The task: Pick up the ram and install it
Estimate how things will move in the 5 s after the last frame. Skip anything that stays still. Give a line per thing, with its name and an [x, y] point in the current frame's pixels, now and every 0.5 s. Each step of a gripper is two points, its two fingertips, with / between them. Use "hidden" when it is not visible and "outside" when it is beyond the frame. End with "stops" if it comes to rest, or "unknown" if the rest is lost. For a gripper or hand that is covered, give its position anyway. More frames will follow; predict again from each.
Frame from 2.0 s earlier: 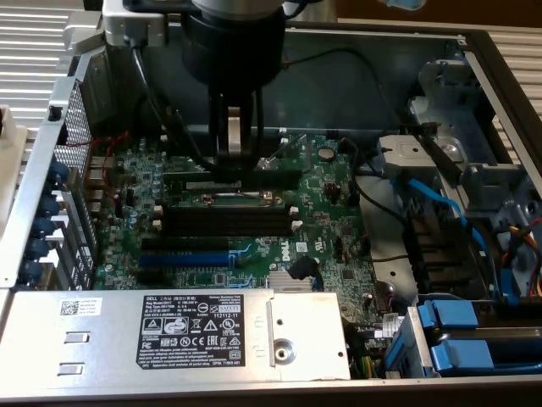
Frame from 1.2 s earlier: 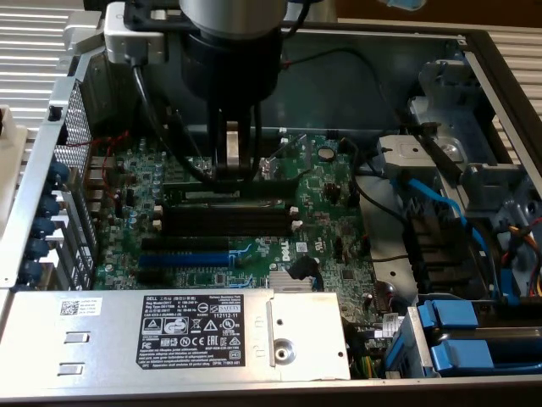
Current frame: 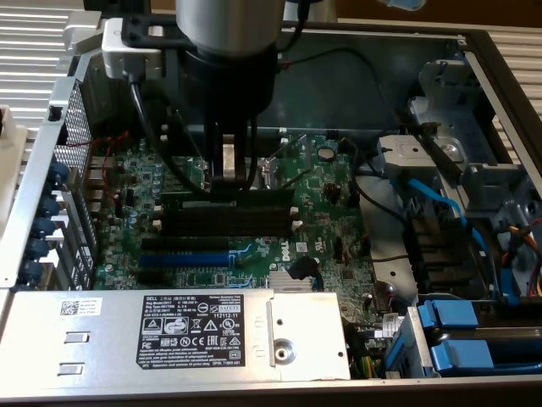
green RAM stick: [227, 200] [223, 202] [226, 203] [227, 206] [229, 207] [229, 208] stops
gripper: [222, 197]/[222, 198] [217, 198]/[218, 200] [222, 199]/[222, 201] [223, 203]/[223, 205] [226, 204]/[226, 206] [226, 205]/[226, 207] [225, 205]/[225, 207] [222, 206]/[222, 208] stops

